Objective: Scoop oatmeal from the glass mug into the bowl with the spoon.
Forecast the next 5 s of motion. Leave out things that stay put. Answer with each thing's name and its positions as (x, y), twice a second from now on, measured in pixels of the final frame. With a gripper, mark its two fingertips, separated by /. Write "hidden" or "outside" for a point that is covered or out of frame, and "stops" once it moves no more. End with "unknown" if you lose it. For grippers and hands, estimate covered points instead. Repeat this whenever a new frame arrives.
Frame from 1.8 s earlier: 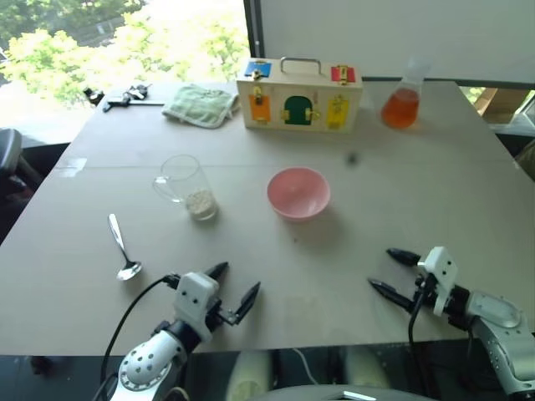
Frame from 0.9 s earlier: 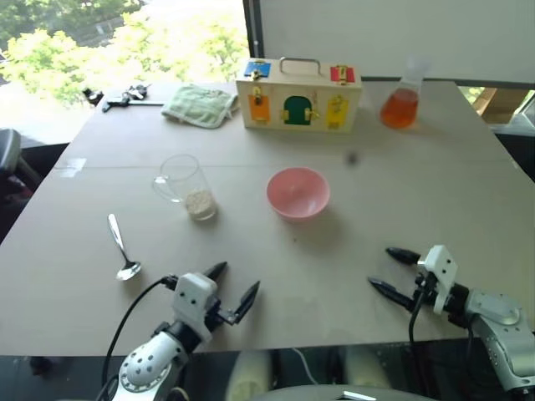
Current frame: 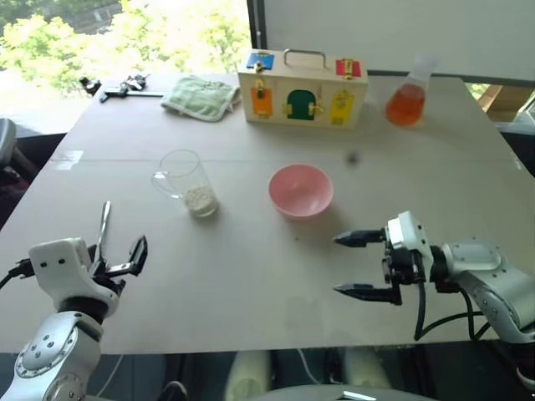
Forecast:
metal spoon: (100, 244) (101, 244) (108, 257) (115, 271) (140, 287) (185, 271) (230, 255) (267, 241) (270, 242) (273, 243) (275, 218)
left gripper: (95, 245)/(144, 236) (55, 243)/(109, 236) (79, 256)/(115, 253) (103, 269)/(121, 269) (140, 287)/(145, 288) (185, 270)/(189, 272) (229, 253)/(233, 255) (264, 238)/(268, 241) (259, 240)/(268, 248) (253, 242)/(267, 255) (185, 215)/(216, 227)
right gripper: (333, 240)/(333, 288) (330, 243)/(332, 292) (328, 240)/(328, 289) (325, 236)/(324, 286) (323, 232)/(321, 282) (301, 225)/(302, 259) (279, 218)/(282, 236) (260, 213)/(265, 218) (270, 211)/(275, 216) (279, 209)/(284, 215) (283, 179)/(288, 185)

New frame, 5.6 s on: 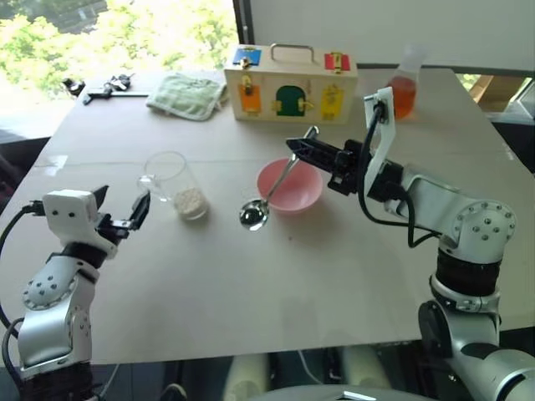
metal spoon: (274, 185) (271, 181) (270, 145) (242, 131) (242, 173) (251, 173) (251, 164) (258, 152) (264, 145) (265, 142) (264, 123)
clear glass mug: (178, 186) (178, 186) (182, 186) (221, 187) (239, 177) (242, 186) (243, 186) (242, 185) stops
spoonful of oatmeal: (190, 201) (190, 201) (192, 201) (229, 201) (242, 195) (241, 199) (240, 193) (239, 185) (239, 175) (236, 170) (231, 147)
left gripper: (108, 185)/(150, 190) (123, 173)/(156, 183) (146, 173)/(157, 179) (192, 171)/(197, 175) (213, 161)/(219, 165) (219, 163)/(223, 169) (219, 163)/(223, 169) (216, 164)/(221, 169) (213, 165)/(219, 170) stops
right gripper: (286, 140)/(291, 148) (284, 135)/(289, 143) (281, 98)/(286, 106) (237, 87)/(242, 93) (229, 145)/(227, 151) (246, 145)/(250, 150) (252, 129)/(256, 134) (267, 117)/(269, 123) (278, 109)/(281, 115) (280, 107)/(284, 113) (287, 89)/(291, 95)

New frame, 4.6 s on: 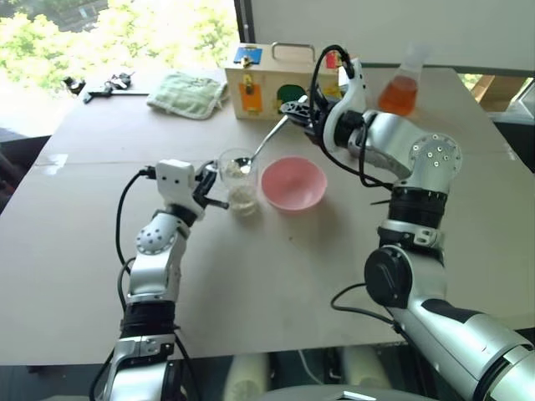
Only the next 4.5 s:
metal spoon: (264, 141) (264, 119) (318, 137) (315, 147) (308, 148) (281, 137) (254, 127) (240, 157) (238, 165) (237, 165)
clear glass mug: (239, 183) (239, 183) (207, 175) (206, 175) (206, 175) (215, 176) (227, 176) (230, 177) (233, 178) (234, 178)
spoonful of oatmeal: (235, 170) (230, 141) (288, 155) (290, 179) (288, 195) stops
left gripper: (210, 165)/(215, 170) (210, 165)/(216, 170) (177, 161)/(184, 166) (176, 161)/(183, 165) (176, 161)/(183, 165) (186, 161)/(192, 165) (198, 161)/(204, 165) (201, 162)/(208, 166) (190, 159)/(215, 171) (182, 165)/(217, 175)
right gripper: (280, 107)/(283, 113) (289, 84)/(293, 90) (342, 112)/(346, 118) (327, 118)/(330, 124) (308, 117)/(310, 122) (283, 104)/(287, 110) (262, 86)/(267, 93) (261, 74)/(269, 88) (305, 96)/(311, 110) (334, 123)/(339, 135)

